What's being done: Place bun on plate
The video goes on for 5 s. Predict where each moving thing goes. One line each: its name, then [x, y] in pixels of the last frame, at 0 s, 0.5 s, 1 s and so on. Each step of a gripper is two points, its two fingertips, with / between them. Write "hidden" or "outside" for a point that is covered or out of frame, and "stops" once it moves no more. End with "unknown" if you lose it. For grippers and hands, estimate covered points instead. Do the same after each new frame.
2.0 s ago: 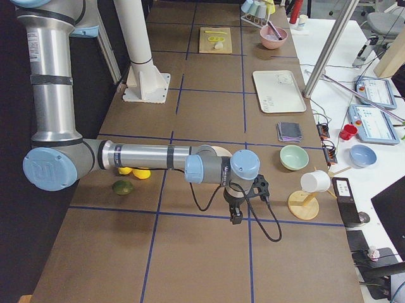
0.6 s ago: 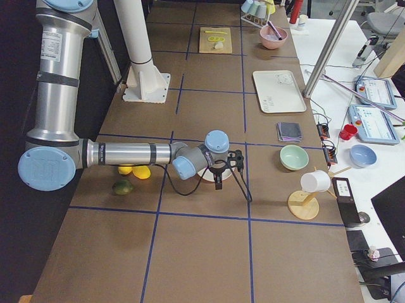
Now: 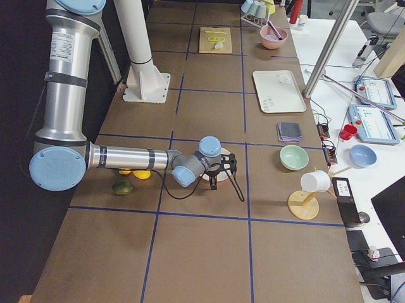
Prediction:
cream round plate: [215, 164] [220, 152] [225, 141] [228, 120] [227, 97] [221, 89] stops
robot's left gripper: outside/[226, 1] outside/[226, 1] outside/[226, 1] outside/[226, 1] outside/[226, 1] outside/[226, 2] outside/[226, 2] outside/[228, 2] outside/[229, 2] outside/[231, 3] [235, 4]/[234, 8]
robot's right gripper: [213, 171]/[214, 187] [212, 178]/[213, 182] [222, 165]/[222, 166] [235, 131]/[235, 132] [228, 106]/[228, 107] [221, 99]/[221, 100] [220, 97]/[220, 103] [235, 101]/[236, 113] [255, 123]/[261, 137] [255, 159]/[264, 177] [225, 198]/[230, 220]

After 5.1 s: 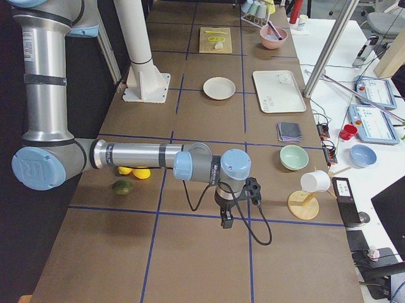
small white bun: [218, 45] [218, 45] [218, 45] [218, 45] [219, 52] [219, 63] [220, 74] [220, 83] [219, 88] stops
robot's left gripper: [236, 6]/[234, 10] [231, 23]/[230, 29] [221, 40]/[222, 46] [219, 45]/[219, 49] [219, 47]/[219, 49] [225, 51]/[225, 53] [222, 68]/[222, 71] [220, 88]/[220, 91] [220, 88]/[221, 93] [225, 71]/[225, 79] [231, 41]/[228, 48]

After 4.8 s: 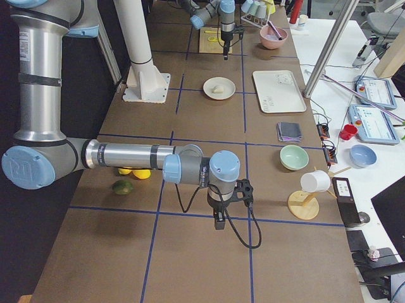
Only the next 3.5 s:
robot's left gripper: [228, 53]/[226, 60] [234, 23]/[230, 28] [229, 3]/[227, 9] outside/[224, 1] stops

